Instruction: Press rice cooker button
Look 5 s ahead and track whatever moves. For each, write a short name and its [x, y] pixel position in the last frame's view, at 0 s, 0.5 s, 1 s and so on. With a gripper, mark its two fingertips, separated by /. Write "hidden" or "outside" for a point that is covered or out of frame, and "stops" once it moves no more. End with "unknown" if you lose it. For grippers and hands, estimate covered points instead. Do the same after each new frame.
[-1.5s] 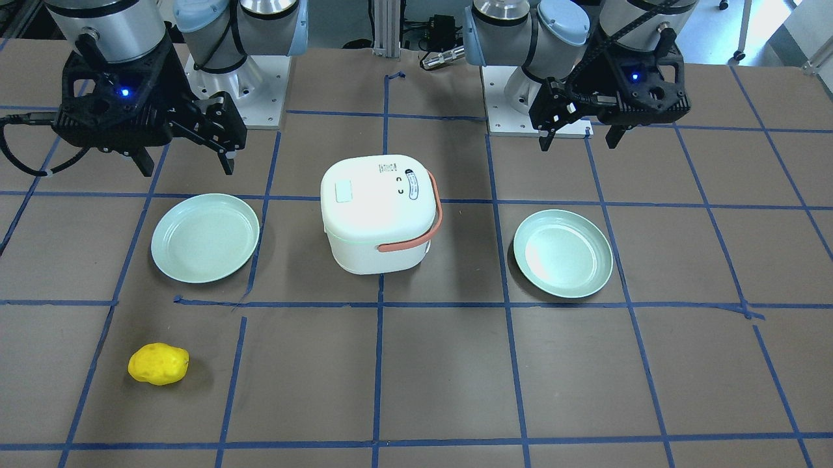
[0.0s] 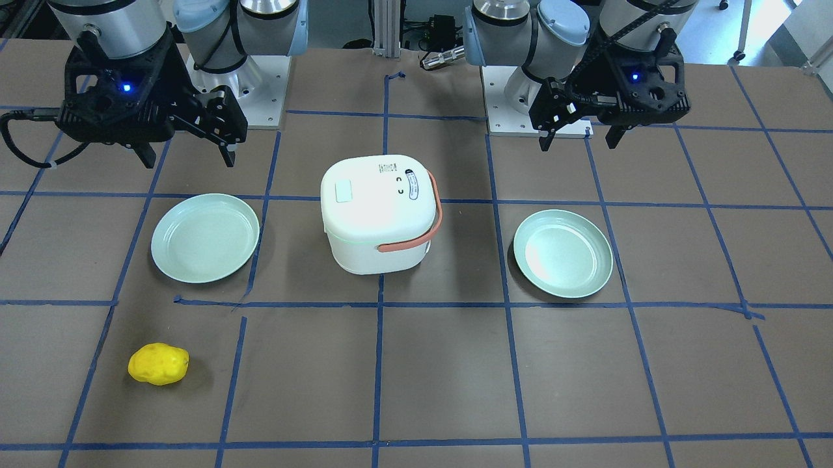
robot's right gripper: [228, 163]/[155, 163] [228, 162]/[156, 161] [229, 162]/[156, 161] [232, 162]/[175, 163] [273, 161]/[259, 161] [310, 174]/[310, 174] [337, 183]/[337, 183] [343, 190]/[343, 190] stops

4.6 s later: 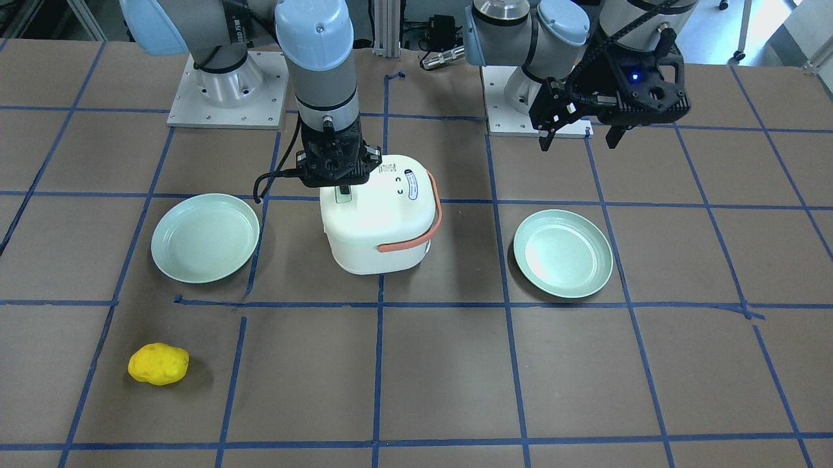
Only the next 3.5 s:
white rice cooker lid: [377, 195] [377, 195] [377, 195] [377, 194] [382, 184] [404, 170] [428, 156] [429, 155]
robot's right gripper: [343, 191]/[342, 191] [343, 191]/[341, 191] [344, 191]/[342, 191] [345, 191]/[339, 192] [350, 180]/[303, 181] [285, 175]/[216, 173] [221, 178]/[145, 175] [215, 176]/[139, 174]

